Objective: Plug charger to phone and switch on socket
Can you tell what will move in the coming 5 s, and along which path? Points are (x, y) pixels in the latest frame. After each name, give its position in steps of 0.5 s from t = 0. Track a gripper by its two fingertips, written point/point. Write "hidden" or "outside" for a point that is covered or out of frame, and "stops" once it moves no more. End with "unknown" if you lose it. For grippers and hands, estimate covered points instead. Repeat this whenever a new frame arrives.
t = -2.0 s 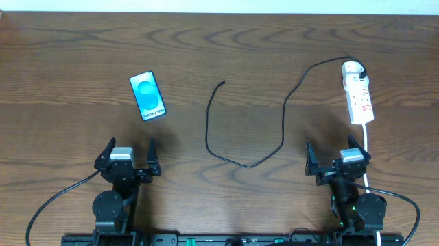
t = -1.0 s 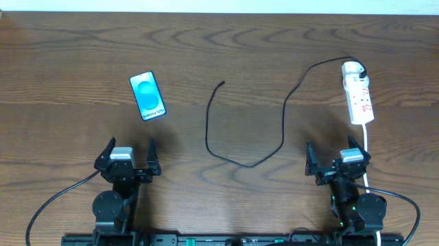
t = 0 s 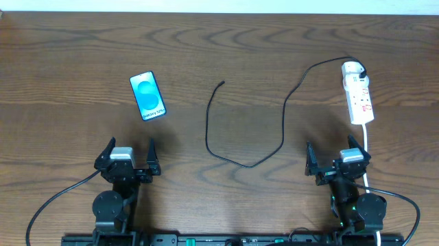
robot's left gripper: (116, 139)/(151, 140) (116, 139)/(151, 140) (116, 139)/(151, 140) (116, 139)/(151, 140) (116, 139)/(151, 140) (104, 141)/(140, 135) (106, 127)/(142, 123) (118, 96)/(153, 94) (126, 76)/(161, 74) (130, 75)/(164, 72) (126, 75)/(158, 67)

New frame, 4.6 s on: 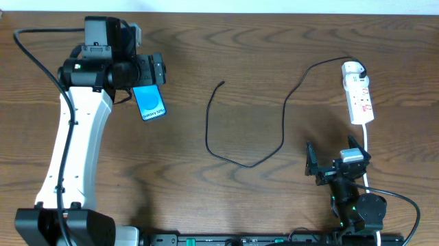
blue-screen smartphone: (148, 96) (148, 96) (148, 96) (148, 96) (148, 96) (148, 96) (149, 102) (150, 111) (150, 118) stops
robot's left gripper: (130, 72)/(164, 69) (126, 78)/(157, 70) (126, 91)/(155, 83) (129, 91)/(156, 81) (130, 94)/(157, 84) (134, 97)/(160, 87) (136, 99)/(159, 91) (137, 105)/(158, 98) (139, 120)/(160, 113) (137, 124)/(165, 114) (141, 125)/(167, 113)

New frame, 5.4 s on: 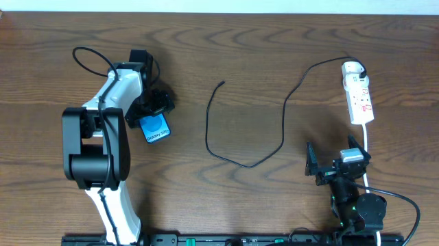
blue-screen smartphone: (151, 118) (150, 118) (148, 118) (149, 118) (157, 116) (168, 110) (175, 107) (179, 104) (181, 102) (183, 100) (183, 98)
robot's left gripper: (140, 124)/(167, 112) (138, 125)/(162, 113) (139, 123)/(157, 113) (139, 124)/(158, 114) (150, 121)/(167, 109) (164, 119)/(177, 102) (174, 116)/(184, 97) (178, 115)/(185, 95) (182, 114)/(188, 92) (182, 110)/(188, 89) (183, 108)/(189, 87)

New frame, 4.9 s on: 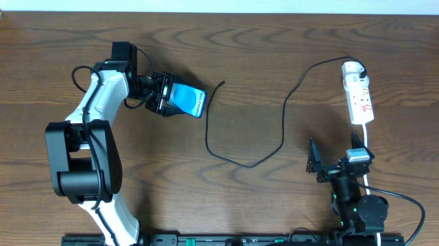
blue-screen smartphone: (183, 98) (184, 97) (185, 94) (190, 90) (193, 89) (193, 87) (193, 83) (193, 83) (192, 83) (188, 84) (188, 86)
robot's left gripper: (183, 108)/(189, 87) (183, 108)/(189, 86) (186, 103)/(191, 81) (190, 101)/(193, 78) (193, 100)/(194, 77) (193, 98)/(194, 75) (193, 93)/(194, 70) (193, 93)/(194, 70) (192, 93)/(194, 70) (187, 95)/(190, 73) (186, 97)/(190, 75)
robot's right gripper: (312, 140)/(350, 134) (311, 139)/(349, 133) (309, 135)/(345, 130) (307, 125)/(342, 120) (301, 127)/(335, 120) (295, 115)/(327, 107) (294, 90)/(319, 84) (275, 67)/(297, 57) (267, 61)/(288, 53) (244, 70)/(263, 64) (216, 82)/(235, 78)

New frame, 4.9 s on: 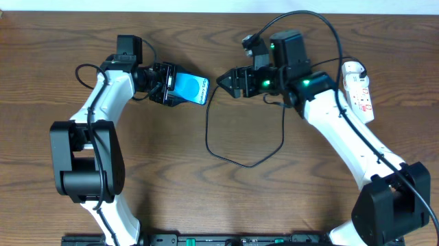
blue-screen smartphone: (187, 86) (193, 87) (198, 88) (201, 89) (202, 90) (203, 90) (209, 95) (216, 93) (221, 69) (222, 48) (216, 44)
robot's left gripper: (185, 96)/(189, 75) (189, 97)/(192, 75) (197, 99)/(200, 77) (199, 99)/(202, 77) (200, 100)/(204, 77) (201, 100)/(205, 78) (202, 98)/(205, 79) (202, 98)/(206, 79) (207, 73)/(211, 55) (207, 70)/(211, 53) (205, 54)/(206, 36)
robot's right gripper: (218, 81)/(237, 76) (208, 86)/(226, 86) (198, 91)/(213, 91) (200, 94)/(212, 93) (204, 91)/(211, 90) (204, 93)/(210, 91) (208, 93)/(208, 92) (211, 90)/(211, 90) (237, 58)/(237, 58) (236, 42)/(236, 42) (226, 41)/(226, 41)

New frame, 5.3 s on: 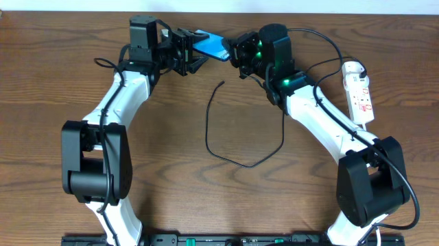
blue-screen smartphone: (212, 45) (211, 45) (210, 45) (209, 47) (203, 54) (193, 63) (180, 57) (150, 47) (133, 45) stops
robot's left gripper: (206, 54)/(207, 35) (204, 43)/(204, 32) (204, 36)/(204, 34) (204, 33)/(204, 32) (198, 37)/(198, 37) (199, 45)/(200, 45) (184, 38)/(185, 38) (143, 31)/(142, 30) (126, 30)/(126, 29) (126, 31)/(126, 30) (128, 33)/(128, 32)
robot's right gripper: (223, 42)/(223, 42) (220, 46)/(220, 46) (221, 44)/(221, 44) (217, 40)/(221, 52) (236, 39)/(251, 50) (213, 61)/(226, 61) (227, 70)/(235, 71) (230, 83)/(238, 85) (219, 67)/(227, 69) (214, 72)/(224, 74) (214, 83)/(223, 86)

